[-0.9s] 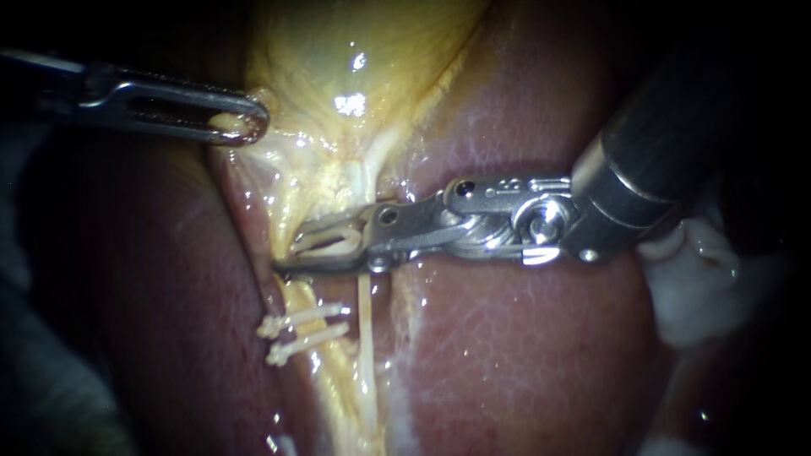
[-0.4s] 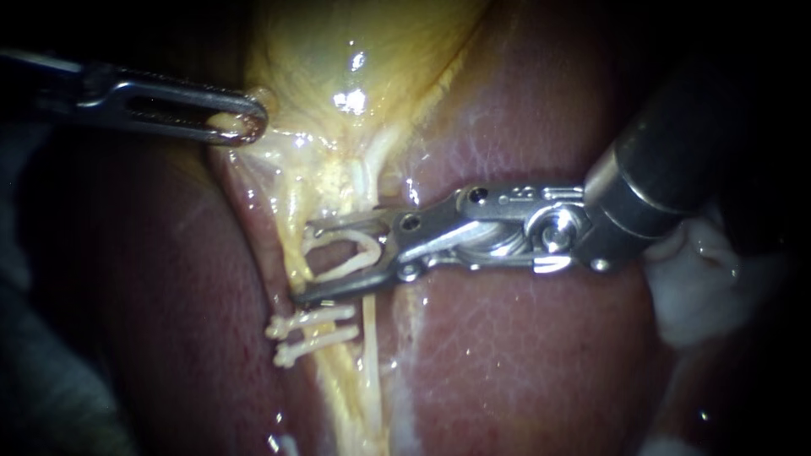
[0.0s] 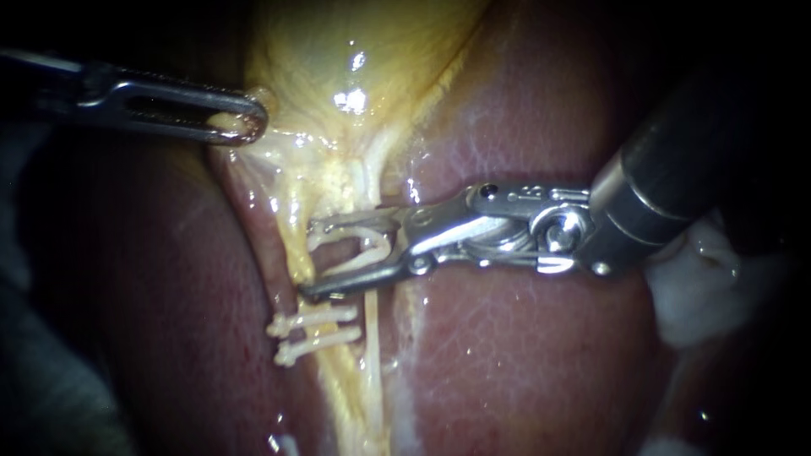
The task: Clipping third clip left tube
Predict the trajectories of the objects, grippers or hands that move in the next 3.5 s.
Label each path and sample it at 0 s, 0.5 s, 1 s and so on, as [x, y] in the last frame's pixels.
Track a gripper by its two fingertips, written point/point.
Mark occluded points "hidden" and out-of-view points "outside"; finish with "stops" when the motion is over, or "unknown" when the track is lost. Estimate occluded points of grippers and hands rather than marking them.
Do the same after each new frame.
white surgical clip: [350, 255] [356, 252] [335, 253] [322, 263] [289, 274] [286, 269] [281, 260] [281, 252]
right gripper: [309, 225]/[300, 293] [313, 228]/[317, 291] [308, 231]/[288, 289] [275, 250]/[283, 301] [238, 260]/[251, 310] [237, 248]/[248, 300] [233, 253]/[237, 277] [233, 250]/[236, 265]

